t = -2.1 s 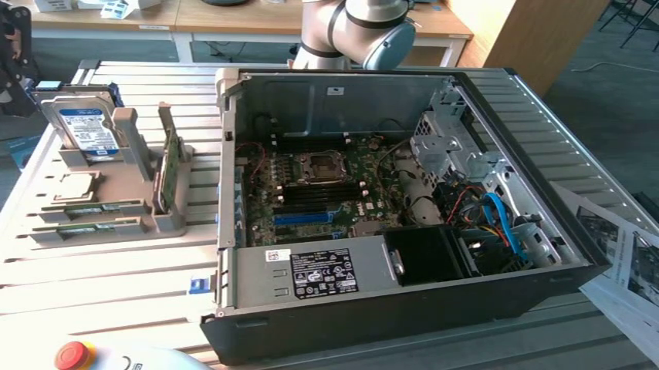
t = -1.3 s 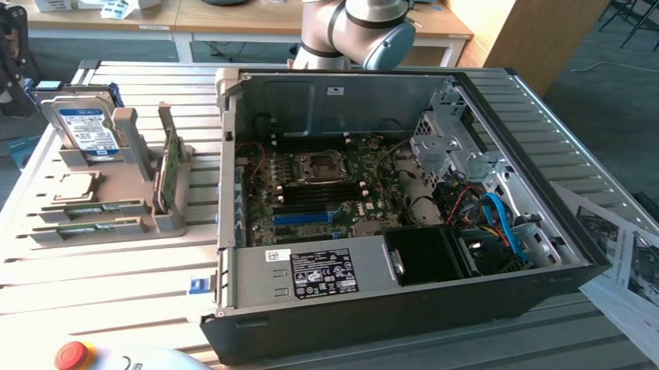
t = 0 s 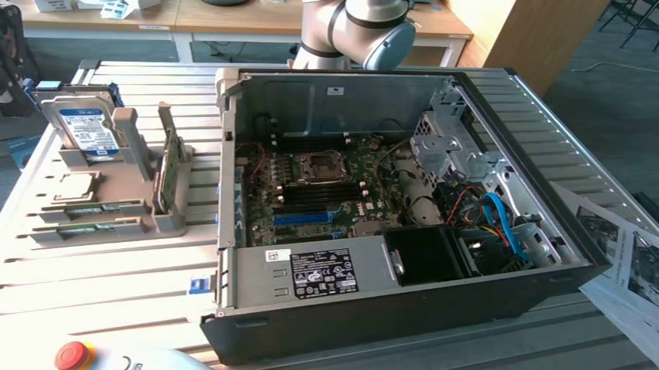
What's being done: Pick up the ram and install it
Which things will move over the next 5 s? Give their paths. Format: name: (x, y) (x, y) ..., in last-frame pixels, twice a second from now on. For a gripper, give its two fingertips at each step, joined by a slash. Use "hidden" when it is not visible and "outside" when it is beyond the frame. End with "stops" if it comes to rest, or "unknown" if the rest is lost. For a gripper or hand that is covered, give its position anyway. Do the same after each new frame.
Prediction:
gripper: (26, 117)/(26, 117) (26, 117)/(26, 117) (26, 118)/(26, 118) (26, 118)/(26, 119) (26, 119)/(26, 119) (26, 119)/(26, 120) (30, 125)/(30, 125) (34, 131)/(34, 131) (38, 136)/(38, 137) (42, 142)/(42, 142) (45, 148)/(45, 148)

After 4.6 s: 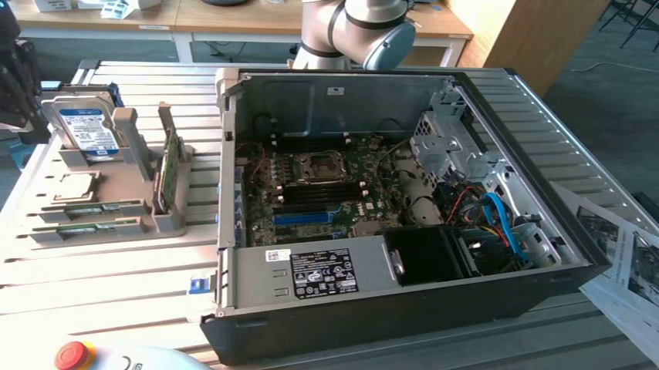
gripper: (42, 143)/(42, 144) (46, 149)/(46, 149) (49, 153)/(49, 154) (52, 158)/(52, 158) (56, 163)/(56, 163) (59, 167)/(59, 167) (61, 171)/(61, 171) (64, 175)/(64, 175) (66, 179)/(66, 179) (68, 182)/(68, 182) (70, 186)/(70, 186)

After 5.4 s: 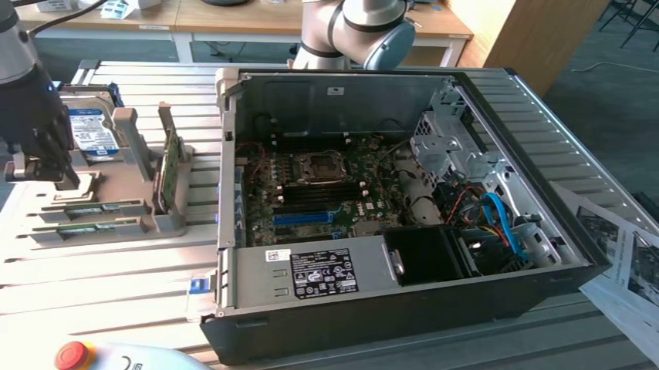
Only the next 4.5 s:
gripper: (72, 189)/(72, 189) (73, 190)/(73, 190) (73, 190)/(73, 190) (73, 190)/(73, 190) (74, 187)/(72, 193) (74, 186)/(71, 194) (75, 187)/(72, 195) (76, 189)/(73, 197) (78, 192)/(75, 200) (80, 195)/(78, 203)

